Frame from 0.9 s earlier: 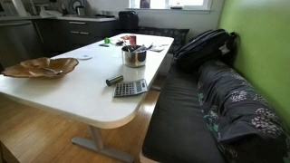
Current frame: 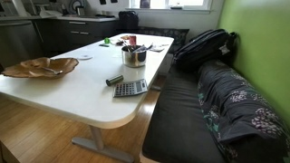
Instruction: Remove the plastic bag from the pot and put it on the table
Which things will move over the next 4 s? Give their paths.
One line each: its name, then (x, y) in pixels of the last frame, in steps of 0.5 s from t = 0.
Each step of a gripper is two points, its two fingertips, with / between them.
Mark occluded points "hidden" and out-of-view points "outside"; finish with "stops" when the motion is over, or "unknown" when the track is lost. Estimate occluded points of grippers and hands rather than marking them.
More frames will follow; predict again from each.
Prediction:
clear plastic bag with dark contents: (141, 49) (141, 49) (141, 49) (141, 49) (141, 49) (143, 49) (144, 45) (142, 41) (140, 37)
gripper: (115, 3)/(104, 5) (125, 5)/(116, 6) (139, 29)/(134, 26) (144, 33)/(139, 30) (148, 42)/(144, 38) (152, 47)/(150, 44) (152, 42)/(151, 41) (152, 21)/(151, 19) (149, 27)/(148, 26)

